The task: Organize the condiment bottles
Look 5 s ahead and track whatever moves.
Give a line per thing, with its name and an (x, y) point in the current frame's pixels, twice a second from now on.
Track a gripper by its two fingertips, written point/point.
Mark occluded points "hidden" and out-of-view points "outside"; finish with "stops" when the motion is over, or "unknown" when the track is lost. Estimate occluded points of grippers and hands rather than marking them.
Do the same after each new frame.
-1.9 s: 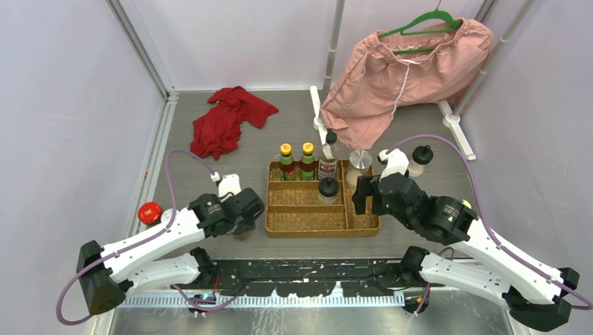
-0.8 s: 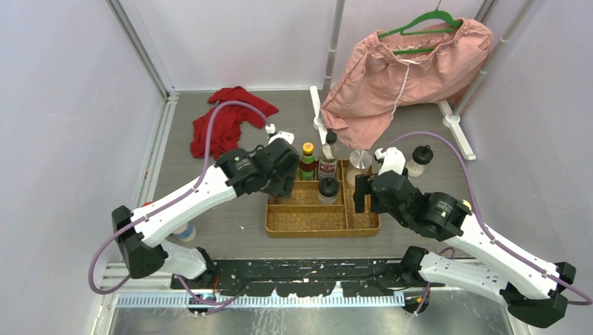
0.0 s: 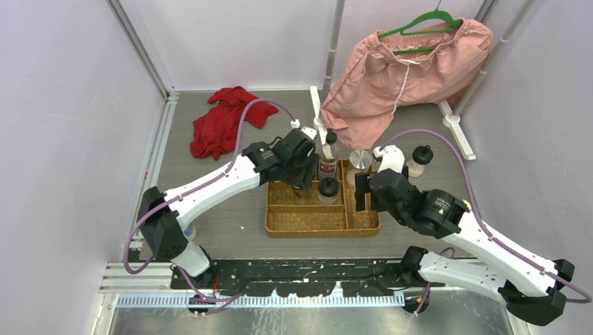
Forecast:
robot's left gripper: (291, 176)/(309, 183) (290, 182)/(307, 188) (292, 185)/(309, 191) (295, 187)/(311, 194) (295, 188)/(312, 194) (294, 188)/(311, 195) (295, 188)/(312, 195) (297, 187)/(316, 194) (295, 186)/(315, 194) (262, 172)/(285, 175) (203, 197)/(227, 183)

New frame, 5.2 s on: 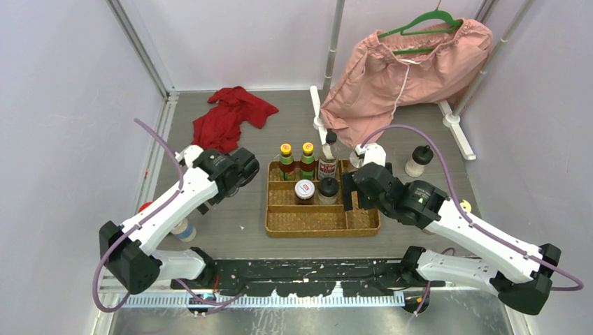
robot's left gripper: (200, 203)/(220, 184) (199, 192)/(212, 169) (170, 187)/(180, 162) (157, 218)/(163, 190) (153, 241)/(160, 216) (148, 243)/(158, 218) (149, 232)/(161, 209) (142, 226)/(157, 203) stops
robot's right gripper: (344, 196)/(372, 189) (340, 196)/(368, 188) (336, 195)/(363, 186) (327, 196)/(353, 185) (326, 200)/(351, 188) stops

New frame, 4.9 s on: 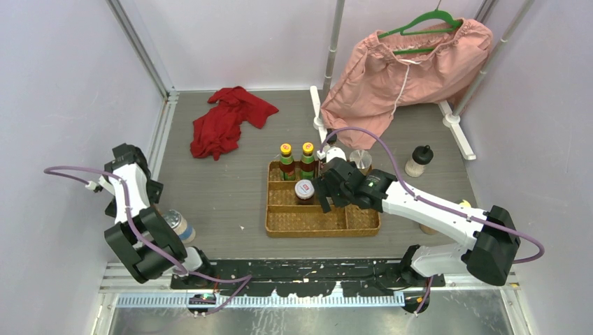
red-lidded sauce jar: (153, 215) (152, 212) (153, 208) (158, 200) (165, 185) (175, 170) (202, 163) (226, 166) (235, 176) (240, 178) (257, 184)
robot's left gripper: (141, 228)/(154, 204) (143, 227)/(154, 205) (147, 221)/(157, 203) (151, 209)/(162, 191) (153, 196)/(164, 180) (167, 174)/(180, 159) (192, 160)/(208, 151) (220, 163)/(238, 159) (226, 176)/(246, 175) (228, 175)/(249, 175) (247, 179)/(269, 183)
robot's right gripper: (324, 202)/(348, 191) (324, 203)/(348, 191) (324, 203)/(348, 191) (325, 202)/(349, 190) (325, 200)/(350, 189) (323, 199)/(347, 188) (322, 197)/(347, 187) (324, 197)/(348, 187) (325, 196)/(350, 187) (328, 196)/(354, 188) (333, 185)/(360, 178)

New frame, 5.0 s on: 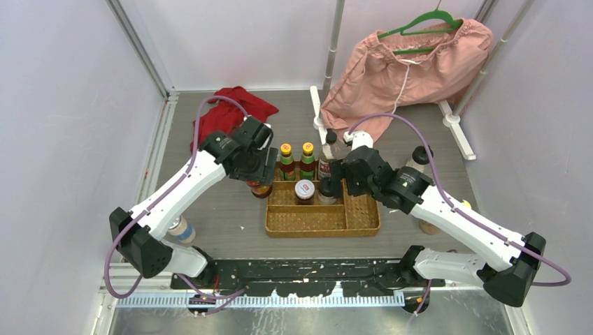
red-lidded sauce jar: (258, 184) (272, 185) (281, 186) stops
robot's left gripper: (248, 179)/(269, 183) (266, 179)/(286, 184) (272, 182)/(292, 187) (273, 186)/(293, 191) (272, 187)/(292, 192) (273, 188)/(293, 193) (272, 188)/(292, 193) (272, 188)/(292, 193) (271, 187)/(293, 192) (274, 181)/(297, 187) (257, 160)/(283, 165)
robot's right gripper: (334, 185)/(361, 178) (337, 186)/(364, 180) (339, 190)/(366, 184) (341, 192)/(368, 185) (341, 192)/(368, 186) (341, 192)/(368, 186) (341, 192)/(368, 186) (341, 193)/(368, 187) (341, 194)/(368, 187) (341, 195)/(368, 189) (344, 191)/(373, 186)

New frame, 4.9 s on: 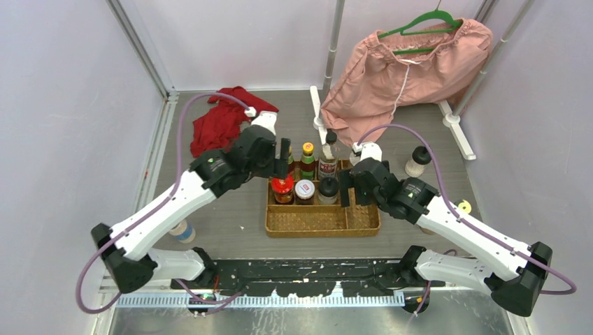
white-lidded dark jar: (304, 192) (304, 192) (304, 192) (304, 192) (304, 192) (304, 191) (302, 182) stops
red-lidded sauce jar: (283, 189) (283, 189) (283, 189) (283, 189) (283, 188) (283, 187) (282, 177) (282, 173) (280, 175) stops
wicker divided tray: (322, 198) (322, 198) (322, 198) (322, 198) (322, 198) (322, 197) (319, 188) stops
yellow-capped sauce bottle: (287, 163) (287, 163) (287, 163) (287, 163) (287, 163) (286, 162) (285, 153) stops
yellow-capped sauce bottle: (308, 162) (308, 162) (308, 162) (308, 162) (308, 162) (307, 161) (304, 152) stops
tall clear red-labelled bottle: (328, 157) (328, 157) (328, 157) (328, 157) (328, 157) (327, 156) (325, 148) stops
black-lidded clear jar: (328, 191) (328, 191) (328, 191) (328, 191) (328, 191) (327, 190) (324, 181) stops
robot's left gripper: (261, 161)/(287, 166) (245, 180)/(260, 181) (242, 201)/(256, 201) (254, 207)/(266, 207) (261, 209)/(268, 209) (262, 210)/(268, 210) (260, 205)/(266, 205) (262, 201)/(268, 201) (256, 192)/(268, 191) (223, 189)/(247, 185) (221, 200)/(244, 196)
robot's right gripper: (342, 193)/(371, 187) (377, 183)/(397, 188) (368, 194)/(384, 199) (364, 196)/(379, 200) (365, 197)/(376, 201) (371, 199)/(375, 200) (369, 191)/(372, 192) (368, 187)/(371, 188) (362, 177)/(383, 184) (385, 178)/(410, 188) (401, 159)/(427, 172)

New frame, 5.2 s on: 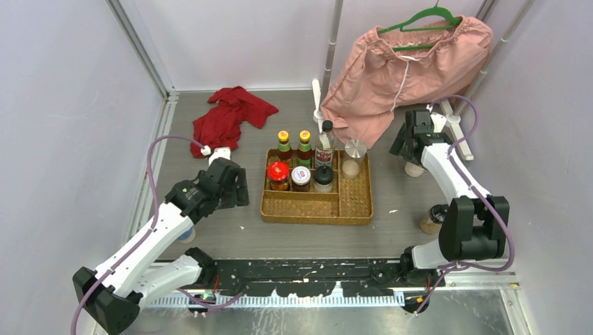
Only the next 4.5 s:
black-capped white powder shaker: (419, 161) (419, 161) (418, 163) (415, 164) (396, 166) (368, 176) (339, 186) (320, 200) (314, 204) (315, 204)
robot's right gripper: (401, 154)/(426, 166) (414, 149)/(440, 162) (414, 153)/(431, 162) (413, 154)/(431, 163) (389, 158)/(410, 165) (364, 170)/(387, 171) (332, 180)/(355, 176) (310, 198)/(331, 192) (305, 198)/(326, 193) (307, 194)/(328, 189)

